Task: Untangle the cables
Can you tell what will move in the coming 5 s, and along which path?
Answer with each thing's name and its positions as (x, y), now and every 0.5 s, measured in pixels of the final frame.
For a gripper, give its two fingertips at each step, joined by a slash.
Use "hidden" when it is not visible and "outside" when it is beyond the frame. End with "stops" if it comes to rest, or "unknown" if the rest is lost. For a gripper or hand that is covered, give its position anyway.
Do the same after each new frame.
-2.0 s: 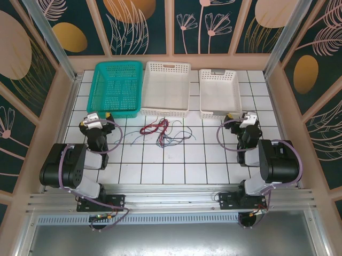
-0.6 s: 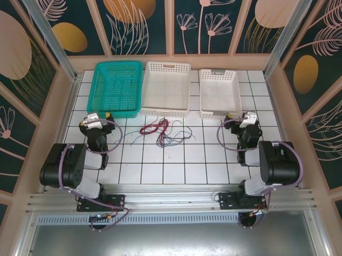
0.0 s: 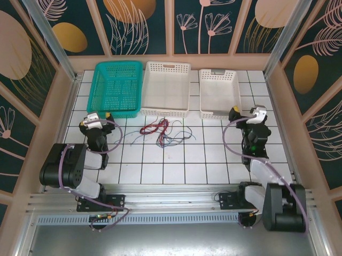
robot's left gripper: (87, 119)/(106, 114) (87, 119)/(106, 114) (84, 117)/(103, 111) (84, 111)/(102, 104) (94, 115)/(107, 106) (113, 132)/(125, 122) (125, 131)/(138, 127) (131, 130)/(145, 128) (135, 127)/(147, 127) (137, 130)/(148, 131) (142, 129)/(147, 130)
robot's right gripper: (236, 106)/(255, 109) (234, 97)/(252, 100) (242, 95)/(257, 103) (233, 102)/(247, 111) (201, 115)/(216, 117) (196, 125)/(212, 124) (197, 126)/(213, 125) (197, 126)/(213, 125) (197, 127)/(213, 125) (198, 127)/(213, 125) (196, 128)/(211, 127)

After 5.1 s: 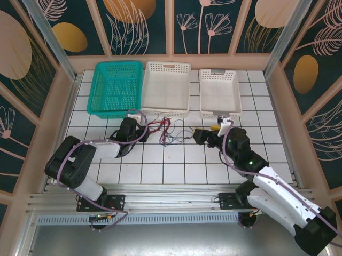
red cable: (159, 127) (163, 127) (160, 126) (159, 126) (162, 125) (167, 124) (167, 123) (169, 123) (167, 126) stops
bundle of red, blue and black cables: (166, 133) (170, 132) (169, 132) (167, 132) (169, 131) (173, 131) (172, 129) (174, 129) (171, 130) stops
robot's left gripper: (143, 129)/(147, 130) (150, 131)/(150, 131) (151, 134)/(152, 134) (143, 133)/(143, 133) (147, 131)/(148, 131) (154, 133)/(154, 133) (154, 134)/(154, 134) (156, 137)/(156, 137) stops
robot's right gripper: (195, 129)/(210, 127) (191, 131)/(206, 129) (186, 136)/(199, 135) (178, 139)/(186, 143) (163, 146)/(176, 147) (165, 135)/(174, 138) (180, 123)/(183, 127) (188, 117)/(190, 122) (183, 117)/(186, 125) (177, 118)/(178, 128) (174, 117)/(175, 124)

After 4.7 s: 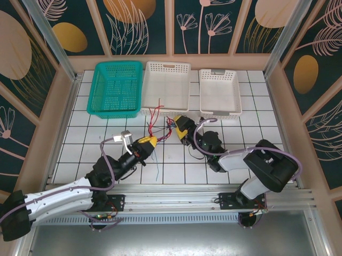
red cable: (163, 126) (165, 124) (169, 126) (175, 130) (188, 137) (195, 140) (195, 140) (195, 139) (194, 139) (192, 138) (189, 138)
bundle of red, blue and black cables: (168, 130) (170, 127) (174, 127) (180, 129) (192, 135) (198, 138) stops
robot's left gripper: (155, 138)/(155, 138) (156, 137)/(156, 137) (157, 140)/(158, 141) (154, 147)/(154, 147) (152, 146)/(156, 149) (156, 147)/(163, 152) (165, 149)/(171, 154) (169, 154)/(174, 159) (171, 153)/(176, 158) (174, 156)/(174, 156) (158, 144)/(158, 144)
robot's right gripper: (175, 118)/(177, 127) (175, 114)/(177, 120) (183, 111)/(183, 111) (196, 111)/(196, 111) (207, 113)/(207, 113) (206, 115)/(206, 115) (202, 112)/(202, 112) (201, 110)/(201, 110) (201, 111)/(201, 111) (201, 111)/(201, 111) (215, 114)/(215, 114)

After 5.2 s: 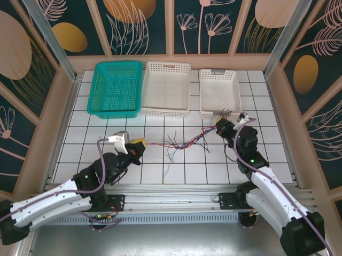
red cable: (188, 138) (184, 139) (179, 141) (178, 140) (177, 137) (176, 134) (176, 131) (170, 135) (156, 140) (139, 121) (124, 103)
bundle of red, blue and black cables: (197, 137) (192, 138) (188, 139) (187, 139) (187, 137) (187, 135) (192, 133) (200, 135) (200, 139) (198, 139) (196, 140)
robot's left gripper: (144, 139)/(144, 139) (142, 139)/(143, 139) (143, 135)/(143, 135) (145, 131)/(146, 131) (147, 132)/(147, 132) (146, 132)/(146, 132) (140, 131)/(141, 131) (128, 125)/(129, 125) (113, 114)/(113, 114) (94, 96)/(95, 96) (90, 84)/(90, 84)
robot's right gripper: (219, 119)/(219, 119) (213, 126)/(215, 128) (206, 130)/(214, 135) (192, 139)/(200, 141) (180, 143)/(184, 146) (181, 139)/(181, 139) (186, 138)/(186, 138) (197, 139)/(197, 139) (202, 145)/(202, 145) (202, 146)/(202, 146) (193, 145)/(193, 145)

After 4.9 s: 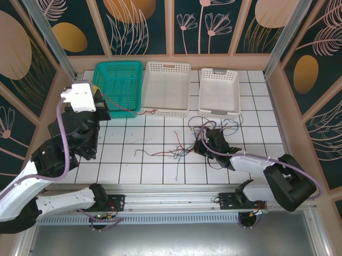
red cable: (126, 107) (116, 88) (120, 91) (125, 91) (128, 94) (129, 97) stops
bundle of red, blue and black cables: (197, 140) (191, 141) (188, 142) (186, 143) (184, 143) (183, 143) (182, 143) (181, 143) (180, 143) stops
robot's left gripper: (93, 87)/(93, 87) (83, 72)/(83, 72) (91, 72)/(92, 72) (98, 76)/(99, 76) (108, 88)/(108, 88) (111, 93)/(111, 93) (114, 96)/(114, 96) (109, 95)/(120, 96) (102, 85)/(120, 84) (103, 83)/(123, 80) (132, 118)/(149, 118)
robot's right gripper: (195, 145)/(195, 145) (189, 145)/(189, 145) (185, 146)/(185, 146) (182, 147)/(182, 147) (180, 148)/(180, 148) (180, 148)/(180, 148) (179, 147)/(179, 147) (177, 146)/(177, 146) (176, 147)/(176, 147) (176, 147)/(176, 147) (175, 144)/(175, 144)

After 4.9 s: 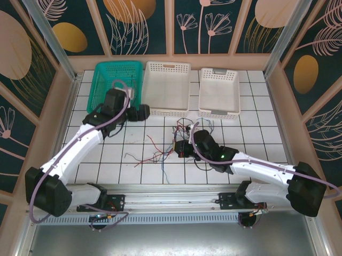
robot's left gripper: (129, 109)/(146, 109) (146, 130)/(161, 130) (155, 133)/(156, 133) (153, 129)/(153, 129) (153, 127)/(153, 127) (150, 129)/(150, 129) (150, 129)/(150, 129) (150, 128)/(151, 128) (149, 127)/(150, 127) (148, 126)/(149, 126) (152, 127)/(152, 127)
robot's right gripper: (175, 145)/(175, 145) (174, 142)/(174, 142) (174, 142)/(174, 142) (178, 140)/(183, 141) (186, 143)/(190, 144) (177, 133)/(181, 134) (171, 136)/(176, 138) (171, 140)/(175, 141) (173, 141)/(175, 142) (174, 139)/(174, 139) (171, 136)/(175, 138)

